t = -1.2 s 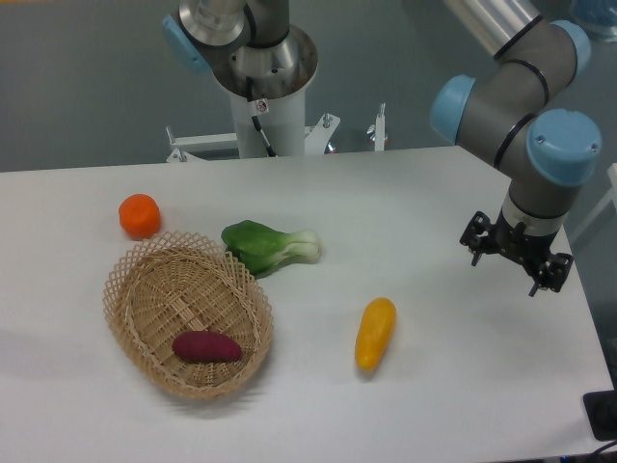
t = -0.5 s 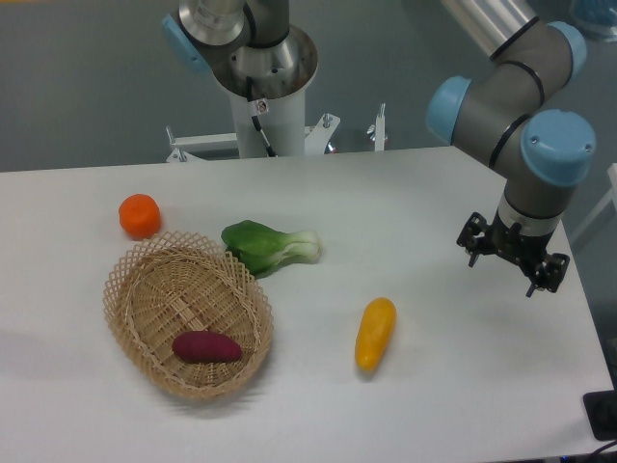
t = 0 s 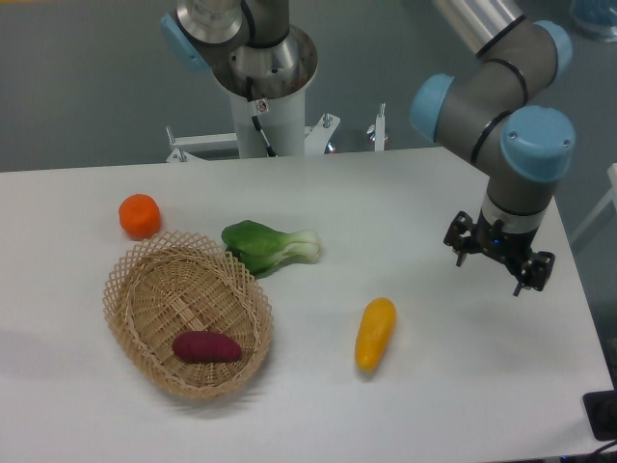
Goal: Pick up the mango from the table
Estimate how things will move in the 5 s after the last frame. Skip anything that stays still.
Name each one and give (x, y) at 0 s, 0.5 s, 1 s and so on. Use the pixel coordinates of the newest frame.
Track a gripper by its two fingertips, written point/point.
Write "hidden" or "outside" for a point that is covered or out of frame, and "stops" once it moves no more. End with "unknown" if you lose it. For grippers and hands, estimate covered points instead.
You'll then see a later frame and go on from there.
yellow mango: (375, 334) (375, 334) (375, 334) (375, 334) (375, 334) (375, 334) (375, 334) (375, 334) (374, 332) (388, 326) (406, 318)
gripper: (517, 290)/(465, 263) (448, 298)/(396, 274) (396, 307)/(347, 282) (402, 324)/(353, 300) (402, 331)/(354, 307) (396, 336)/(349, 313) (393, 344)/(346, 321) (394, 342)/(348, 321) (385, 340)/(360, 330) (396, 335)/(372, 326) (417, 324)/(391, 313)

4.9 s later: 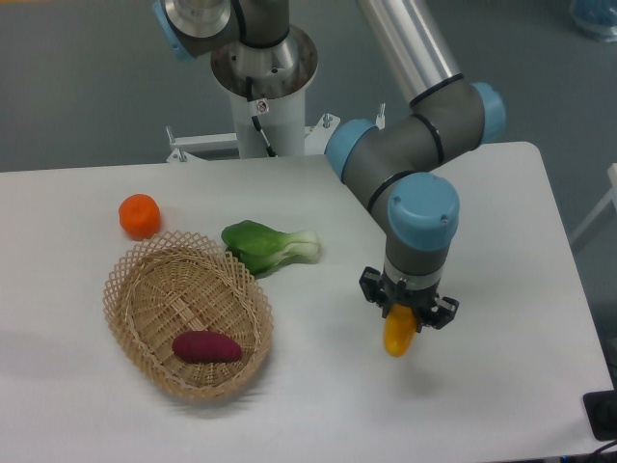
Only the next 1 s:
yellow mango: (403, 318) (432, 313) (442, 313)
gripper: (414, 324)/(389, 314) (447, 320)/(421, 309) (456, 324)/(430, 311)

